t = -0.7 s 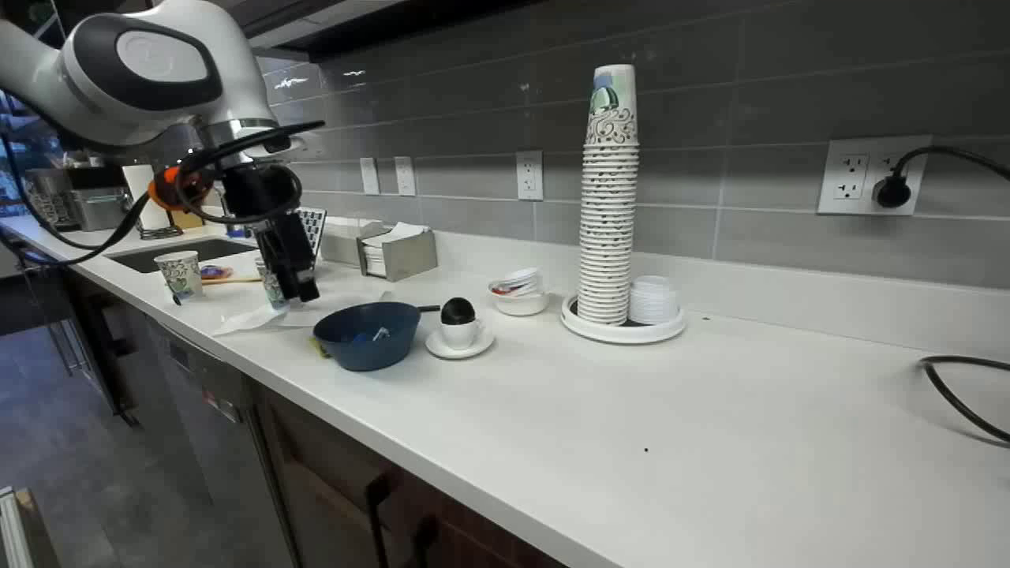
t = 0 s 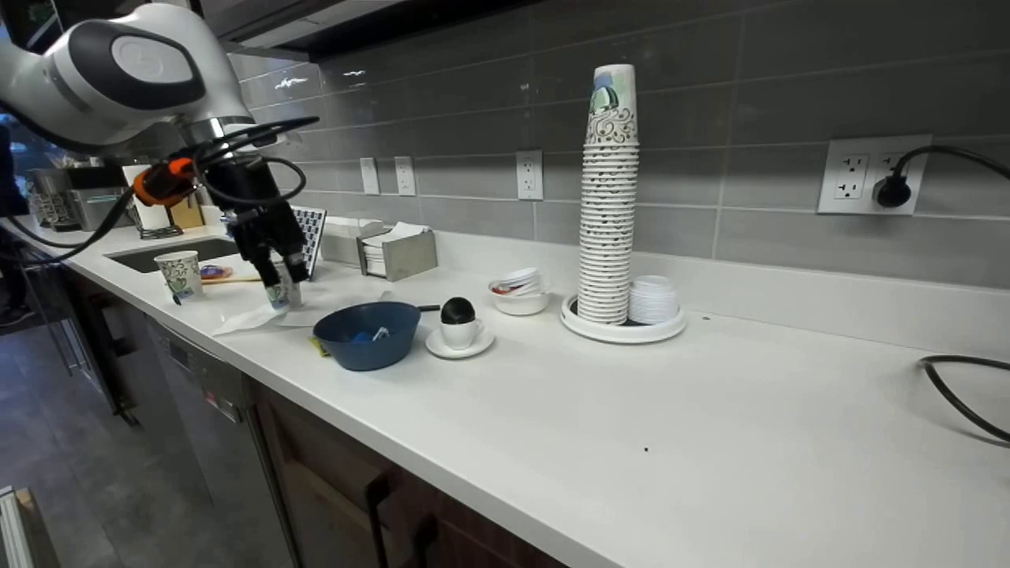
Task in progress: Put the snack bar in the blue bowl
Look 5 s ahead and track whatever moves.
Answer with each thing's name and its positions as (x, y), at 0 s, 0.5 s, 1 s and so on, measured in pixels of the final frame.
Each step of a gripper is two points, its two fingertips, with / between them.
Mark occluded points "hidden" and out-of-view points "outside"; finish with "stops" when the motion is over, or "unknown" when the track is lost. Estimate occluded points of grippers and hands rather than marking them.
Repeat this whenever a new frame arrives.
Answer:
yellow snack bar: (322, 346) (322, 346) (322, 346) (322, 346) (322, 346) (322, 346) (322, 346) hidden hidden (325, 253) (344, 279)
gripper: (302, 280)/(276, 285) (301, 247)/(262, 258) (322, 268)/(276, 280) (311, 290)/(261, 305) (312, 318)/(262, 333) (332, 324)/(285, 336) (341, 334)/(310, 341) (328, 335)/(322, 337) (290, 303)/(289, 303) (327, 247)/(326, 248) (353, 275)/(352, 275)

